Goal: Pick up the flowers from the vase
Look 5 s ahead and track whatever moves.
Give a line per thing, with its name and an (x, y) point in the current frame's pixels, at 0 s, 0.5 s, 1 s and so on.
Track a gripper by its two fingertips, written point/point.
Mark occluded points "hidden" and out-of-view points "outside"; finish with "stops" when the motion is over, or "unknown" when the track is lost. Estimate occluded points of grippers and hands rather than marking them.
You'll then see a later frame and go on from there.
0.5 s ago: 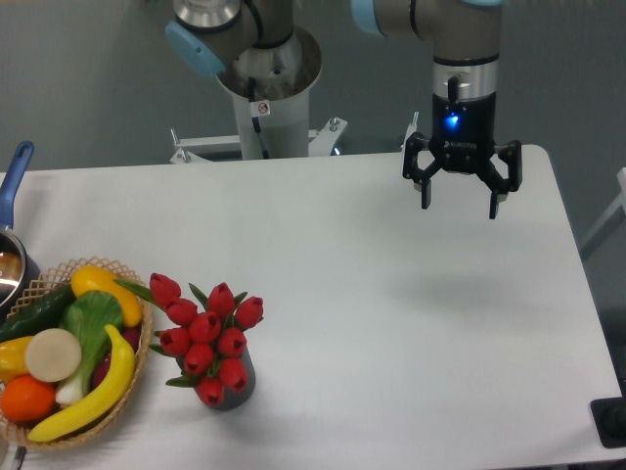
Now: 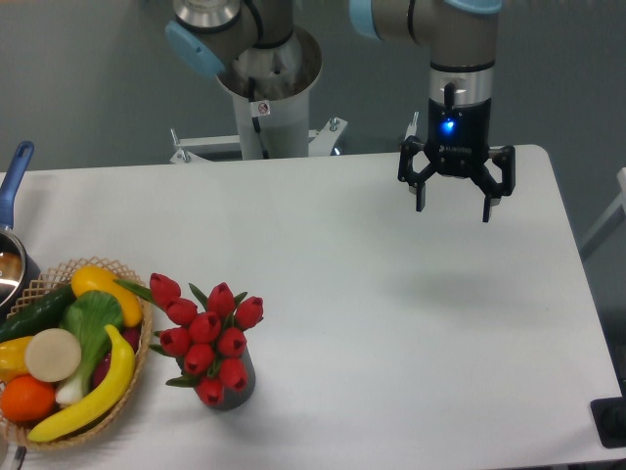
red tulip bouquet: (204, 339) (204, 339) (204, 339) (204, 339) (204, 339) (204, 339) (204, 339) (204, 339) (204, 339) (198, 339) (184, 332)
gripper: (483, 218)/(422, 208) (462, 241)/(403, 227) (412, 269)/(355, 247) (363, 279)/(309, 250) (298, 293)/(251, 254) (272, 314)/(228, 268) (271, 339)/(230, 291) (251, 348)/(213, 299) (234, 353)/(198, 302) (221, 355)/(191, 310) (212, 350)/(193, 320)

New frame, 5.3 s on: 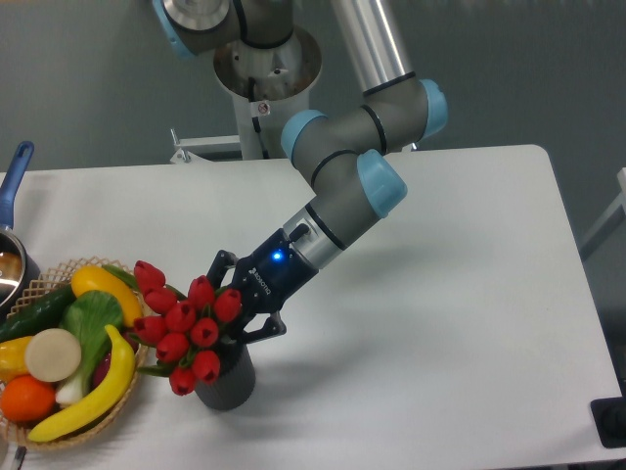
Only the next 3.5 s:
red tulip bouquet: (181, 327) (169, 328) (164, 321) (157, 310) (150, 292) (138, 286) (135, 274) (143, 264)
gripper: (209, 347)/(193, 322) (206, 342)/(192, 321) (201, 332)/(187, 311) (197, 325)/(184, 305) (187, 310)/(173, 289) (172, 306)/(158, 285) (174, 295)/(159, 274) (195, 285)/(178, 265)

